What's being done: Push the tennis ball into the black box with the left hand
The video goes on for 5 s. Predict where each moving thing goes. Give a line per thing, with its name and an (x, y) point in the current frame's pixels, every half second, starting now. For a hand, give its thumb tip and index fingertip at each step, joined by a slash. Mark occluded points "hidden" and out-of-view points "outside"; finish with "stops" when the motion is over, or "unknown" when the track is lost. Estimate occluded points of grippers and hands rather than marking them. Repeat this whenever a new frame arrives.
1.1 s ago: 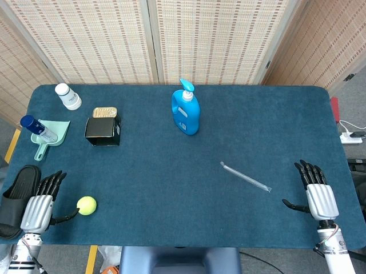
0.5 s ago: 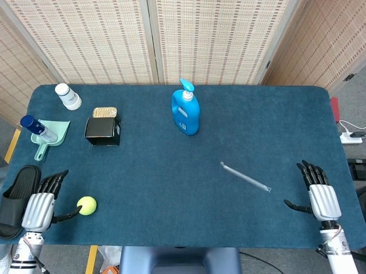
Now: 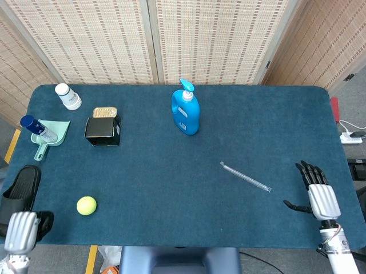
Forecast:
yellow tennis ball: (86, 205) (86, 205) (87, 204) (89, 198) (92, 188) (94, 178) (95, 172) (95, 163) (101, 143) (101, 141) (102, 135)
left robot hand: (50, 223)/(50, 214) (69, 240)/(71, 232) (89, 231)/(90, 223) (93, 217)/(94, 210) (102, 207)/(102, 201) (103, 196)/(104, 190) (101, 188)/(101, 183) (105, 178)/(105, 172) (120, 170)/(112, 162) (124, 162)/(115, 144) (121, 161)/(113, 142)

